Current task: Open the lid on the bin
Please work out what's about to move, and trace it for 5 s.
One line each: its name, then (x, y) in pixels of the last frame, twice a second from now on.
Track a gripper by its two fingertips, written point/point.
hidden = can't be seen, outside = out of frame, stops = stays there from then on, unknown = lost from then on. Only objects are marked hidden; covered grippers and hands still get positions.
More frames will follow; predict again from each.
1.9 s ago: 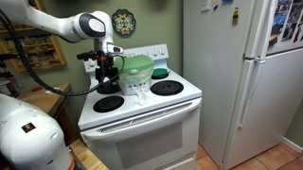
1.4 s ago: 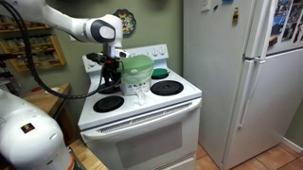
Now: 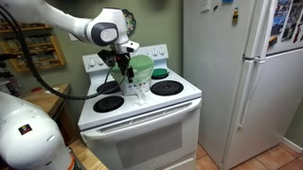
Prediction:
gripper: (131, 83)/(124, 76) (134, 78)/(129, 69) (133, 77)/(127, 66) (133, 76)/(127, 65) (129, 72)/(124, 58) (131, 77)/(127, 63) (134, 74)/(128, 61) (136, 76)/(131, 63) (137, 75)/(132, 62) (136, 74)/(132, 61) (136, 73)/(132, 60)

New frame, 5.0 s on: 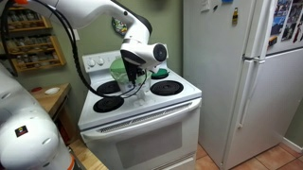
green bin lid: (133, 64) (133, 64) (133, 64) (133, 64) (133, 64) (133, 64) (133, 64) (132, 63) (131, 60) (130, 56) (129, 50)
gripper: (136, 73)/(132, 60) (135, 70)/(131, 56) (135, 65)/(131, 52) (136, 73)/(131, 60) (136, 72)/(130, 60) (135, 76)/(130, 63) (133, 74)/(128, 61) (133, 73)/(127, 60) (133, 69)/(127, 55) (135, 59)/(128, 46) (137, 49)/(129, 36)

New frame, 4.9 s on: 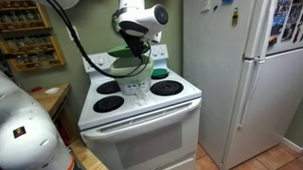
green bin lid: (129, 51) (128, 48) (128, 45) (128, 44) (129, 43) (129, 42) (129, 43) (129, 48) (133, 63) stops
gripper: (137, 50)/(129, 37) (139, 44)/(131, 32) (137, 40)/(128, 29) (138, 35)/(128, 24) (137, 34)/(127, 25) (137, 30)/(126, 21) (139, 38)/(129, 28) (137, 45)/(127, 36) (135, 51)/(125, 43) (136, 57)/(126, 47) (133, 68)/(124, 57)

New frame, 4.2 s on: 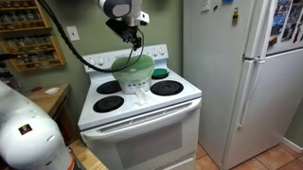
green bin lid: (133, 63) (133, 63) (133, 63) (133, 63) (133, 63) (133, 63) (133, 63) (133, 63) (133, 62) (132, 58) (131, 54)
gripper: (135, 51)/(125, 43) (135, 61)/(126, 50) (132, 72)/(123, 61) (133, 74)/(125, 62) (133, 72)/(126, 60) (136, 73)/(129, 61) (137, 73)/(131, 61) (136, 72)/(131, 60) (136, 69)/(130, 56) (135, 65)/(129, 52) (138, 56)/(130, 43)

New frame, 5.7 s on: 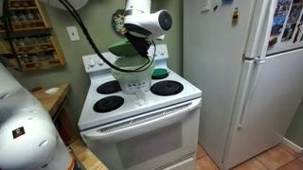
green bin lid: (130, 48) (130, 47) (129, 45) (129, 44) (129, 43) (131, 41) (135, 51) stops
gripper: (141, 44)/(132, 33) (141, 44)/(132, 33) (133, 40)/(125, 28) (133, 35)/(124, 24) (134, 33)/(124, 24) (133, 28)/(123, 20) (136, 27)/(126, 20) (137, 33)/(126, 25) (138, 48)/(127, 41) (139, 69)/(128, 62) (135, 90)/(125, 83)

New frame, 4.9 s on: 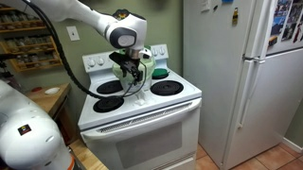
crumpled white tissue: (141, 98) (141, 98) (141, 98) (141, 98) (142, 99) (141, 98) (140, 91) (140, 69) (137, 49) (137, 56) (138, 61)
gripper: (135, 85)/(125, 78) (141, 94)/(130, 88) (147, 94)/(134, 90) (152, 92)/(138, 91) (148, 98)/(140, 96) (144, 96)/(143, 96) (141, 89)/(140, 89) (138, 67)/(137, 67) (133, 45)/(133, 45) (136, 49)/(135, 49) (136, 59)/(135, 58)

